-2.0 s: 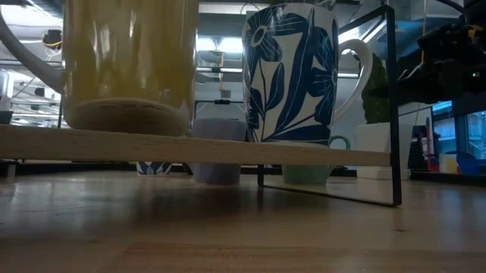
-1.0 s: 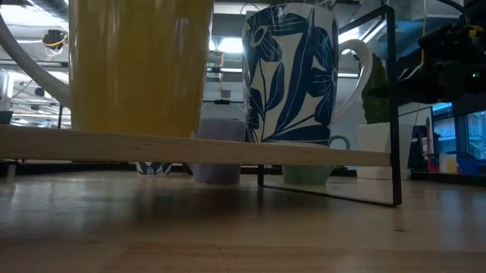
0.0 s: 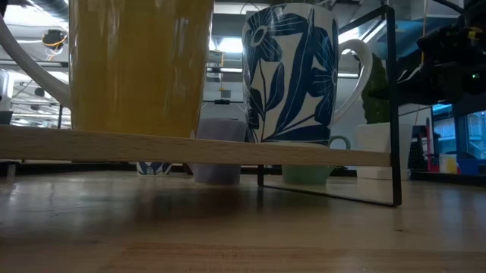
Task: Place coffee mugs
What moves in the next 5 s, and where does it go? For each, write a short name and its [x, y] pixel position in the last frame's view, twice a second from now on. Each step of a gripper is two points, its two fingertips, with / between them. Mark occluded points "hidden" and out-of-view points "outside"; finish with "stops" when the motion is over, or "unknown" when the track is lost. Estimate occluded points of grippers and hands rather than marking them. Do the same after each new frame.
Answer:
green mug: [308, 156] [308, 156] [308, 156] [308, 156] [308, 156] [308, 156] [308, 156] [308, 156] [308, 156] [309, 149] [311, 144]
left gripper: outside outside outside outside outside outside [224, 52]/[263, 48] [269, 112]/[300, 109] [277, 141]/[298, 140] [281, 134]/[295, 133] [280, 116]/[290, 114]

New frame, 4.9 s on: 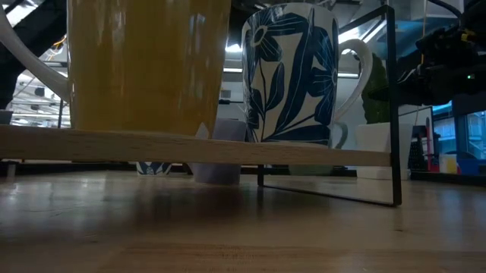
green mug: [311, 144] hidden [220, 6] [212, 41] [218, 67] [224, 83] [228, 95] [230, 99] [236, 100] [245, 104] [246, 104]
left gripper: [284, 129]/[293, 127] [264, 57]/[273, 55] outside [201, 14]/[213, 14] [207, 30]/[218, 30] [210, 46]/[221, 46] [212, 59]/[223, 59] [213, 63]/[226, 63] [217, 67]/[242, 66] [224, 71]/[263, 69] [201, 48]/[241, 47]

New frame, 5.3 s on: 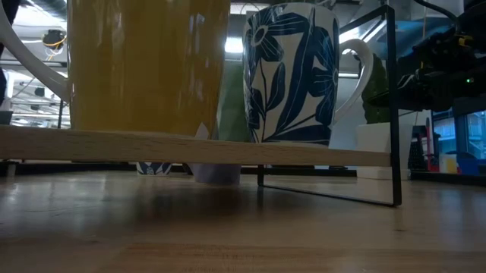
lavender mug: [217, 151] [217, 151] [219, 151] [222, 151] [221, 151] [215, 150] [197, 146] hidden hidden hidden hidden
left gripper: [178, 27]/[219, 27] [186, 68]/[224, 68] [193, 120]/[224, 118] [202, 136]/[223, 134] [207, 136]/[218, 135] [203, 135]/[212, 134] [181, 117]/[190, 116] [154, 60]/[164, 58] [143, 54]/[154, 53] [135, 53]/[147, 53] [135, 67]/[148, 67]

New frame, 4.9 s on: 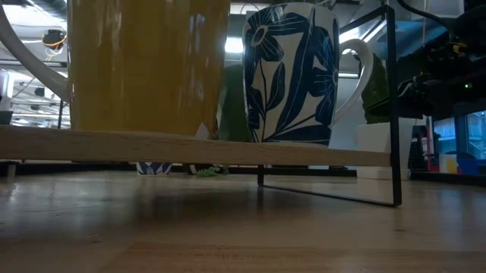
blue and white floral mug: [153, 150] [153, 150] [153, 150] [153, 150] [153, 150] [153, 150] [153, 150] [152, 150] [146, 148] [118, 108] [77, 44]
left gripper: [135, 67]/[147, 67] [133, 70]/[152, 70] [127, 60]/[155, 60] [121, 51]/[158, 51] [120, 61]/[159, 61] [126, 96]/[158, 96] [130, 124]/[156, 124] [134, 136]/[148, 136] [129, 135]/[138, 135] [105, 89]/[115, 89] [72, 15]/[84, 15]

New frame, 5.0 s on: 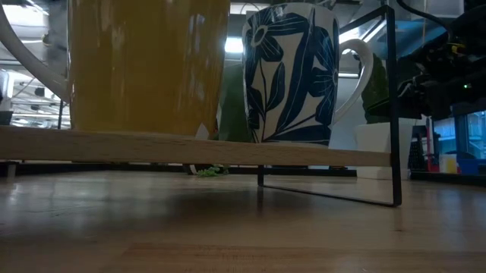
blue and white floral mug: [77, 44] [11, 50] [4, 59] [1, 65] stops
left gripper: [72, 15]/[84, 15] [9, 4]/[21, 4] outside outside outside outside outside outside outside outside outside
right gripper: [367, 111]/[375, 106] [367, 111]/[375, 106] [367, 111]/[375, 106] [367, 111]/[375, 106] [367, 111]/[375, 106] [367, 111]/[375, 106] [367, 111]/[375, 106] [367, 111]/[375, 106] [363, 91]/[371, 84] [359, 71]/[368, 62] [355, 55]/[364, 44]

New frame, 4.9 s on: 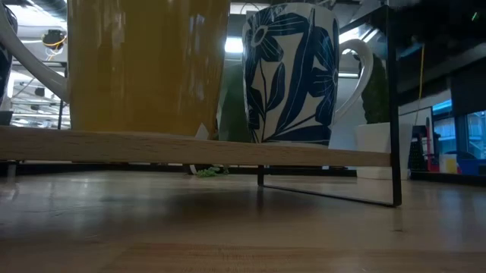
left gripper: outside outside outside [61, 17]/[95, 11] [62, 63]/[101, 57] [63, 73]/[103, 68] stops
right gripper: [355, 55]/[364, 44] outside outside [403, 21]/[414, 19] [390, 48]/[402, 46] [384, 55]/[397, 53] [381, 58]/[395, 56] [377, 61]/[392, 58] stops

